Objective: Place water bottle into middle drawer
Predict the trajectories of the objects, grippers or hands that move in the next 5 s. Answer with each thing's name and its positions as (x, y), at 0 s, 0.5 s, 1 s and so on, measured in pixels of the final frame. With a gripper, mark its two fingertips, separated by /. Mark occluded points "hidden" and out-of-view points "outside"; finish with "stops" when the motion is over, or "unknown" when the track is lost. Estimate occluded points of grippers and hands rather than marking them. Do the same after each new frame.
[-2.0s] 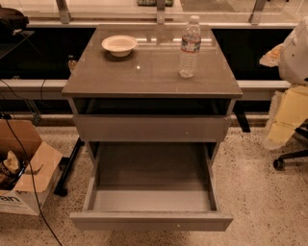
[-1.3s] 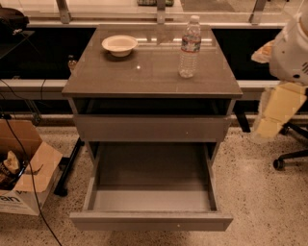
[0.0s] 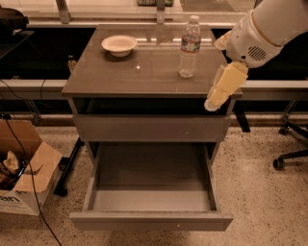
robot gripper with yellow fingers: (209, 108)/(215, 45) (199, 107)/(213, 47) (191, 100)/(215, 45) (190, 92)/(218, 46) (189, 84)/(218, 44) (187, 78)/(216, 42) (184, 77)/(215, 41) (175, 69)/(207, 37) (171, 62)/(202, 34) (173, 53)/(188, 38) (175, 48)/(184, 37)

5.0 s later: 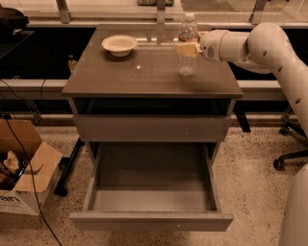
clear plastic water bottle: (188, 45) (188, 45) (189, 51) (193, 81) (190, 104) (186, 117) (181, 128) (177, 146) (175, 158) (174, 163) (171, 164)
robot gripper with yellow fingers: (175, 48)/(184, 37) (175, 48)/(185, 36) (174, 55)/(186, 42) (179, 83)/(190, 70) (177, 105)/(187, 93) (174, 117)/(184, 106) (169, 128)/(180, 117) (165, 145)/(175, 136) (164, 158)/(174, 148) (163, 163)/(172, 153) (160, 164)/(169, 154)

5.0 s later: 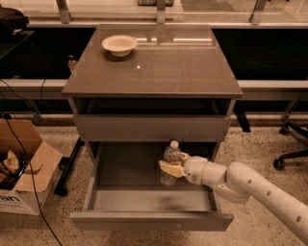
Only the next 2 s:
clear plastic water bottle: (171, 164) (167, 165) (164, 167) (163, 169) (161, 172)
robot gripper with yellow fingers: (160, 164)/(169, 154) (157, 165)/(165, 155) (155, 167)/(163, 157) (153, 170)/(162, 160) (152, 173)/(160, 163)

